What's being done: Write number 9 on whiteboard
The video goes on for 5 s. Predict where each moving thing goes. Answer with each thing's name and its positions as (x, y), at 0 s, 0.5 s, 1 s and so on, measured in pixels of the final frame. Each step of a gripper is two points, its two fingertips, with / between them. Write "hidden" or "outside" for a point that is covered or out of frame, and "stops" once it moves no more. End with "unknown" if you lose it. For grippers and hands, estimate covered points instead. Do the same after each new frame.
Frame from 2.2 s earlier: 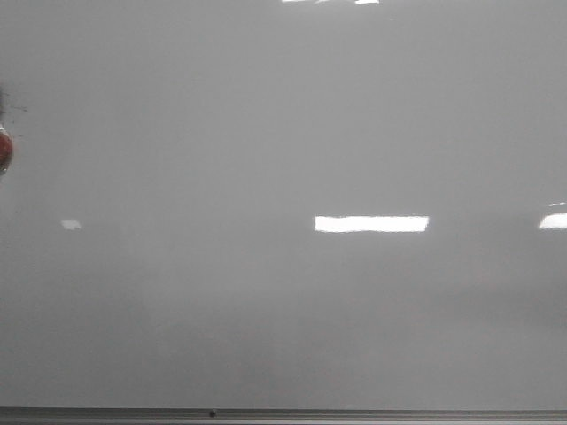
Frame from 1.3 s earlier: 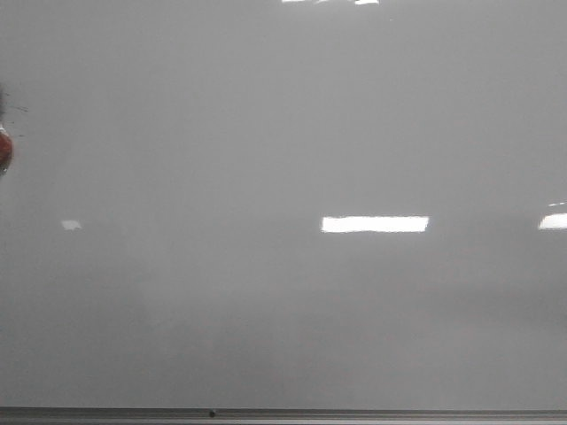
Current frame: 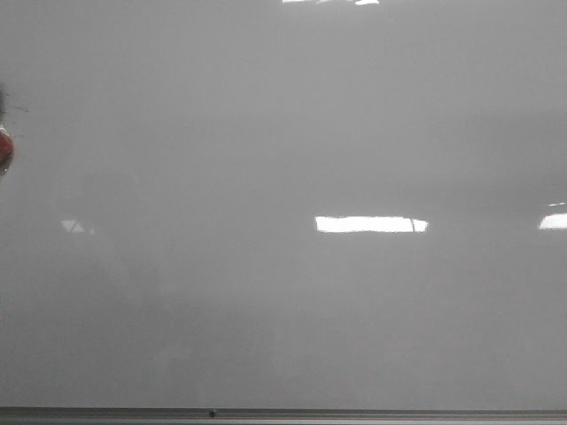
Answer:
whiteboard marker with red magnet: (2, 149) (2, 149) (2, 149) (2, 149) (2, 149) (1, 144) (24, 118) (91, 93) (155, 75) stops
left gripper: outside outside outside outside (20, 140)/(28, 184) (18, 153)/(9, 189) (16, 101)/(14, 173) (56, 131)/(67, 157) (97, 182)/(120, 147) (97, 183)/(120, 148) (95, 185)/(129, 147)
right gripper: outside outside outside outside outside outside outside outside outside (259, 31)/(226, 0) (246, 36)/(212, 7)

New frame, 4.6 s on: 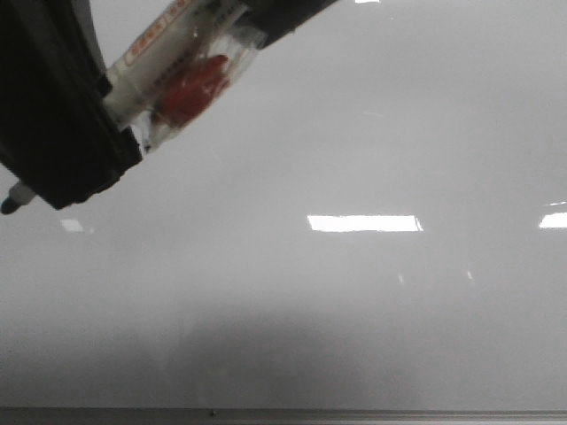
whiteboard marker with red magnet: (153, 76) (156, 72) (306, 74) (422, 57) (417, 38) (381, 25) (378, 29) (375, 34) (371, 33) (368, 28) (365, 24)
left gripper: (97, 183)/(120, 148) (94, 185)/(132, 147) (104, 180)/(159, 135) (127, 167)/(173, 126) (138, 160)/(174, 122) stops
right gripper: (259, 31)/(226, 0) (242, 37)/(207, 9) (366, 54)/(336, 26) (472, 48)/(448, 21) (455, 31)/(437, 10) (403, 18)/(392, 4) (400, 20)/(390, 5) (398, 23)/(387, 7) (396, 21)/(384, 6) (393, 15)/(382, 1) (391, 11)/(380, 0)

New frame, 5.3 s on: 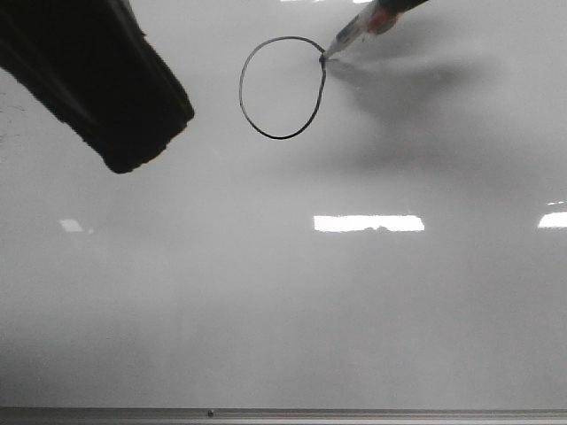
whiteboard marker with red magnet: (363, 22) (387, 200) (290, 95) (239, 90) (208, 90) (206, 90) (199, 89) (126, 86) (4, 79) (6, 108) (9, 136)
left gripper: (140, 158)/(177, 120) (140, 158)/(177, 120) (146, 156)/(183, 115) (190, 122)/(219, 86) (204, 110)/(227, 79) (202, 106)/(221, 80) (193, 106)/(210, 81) (137, 113)/(152, 90) outside outside (30, 110)/(24, 158)
right gripper: (390, 9)/(379, 0) (407, 186)/(395, 170) (333, 71)/(305, 46) (301, 51)/(264, 25) (280, 44)/(236, 18) outside outside outside outside outside outside

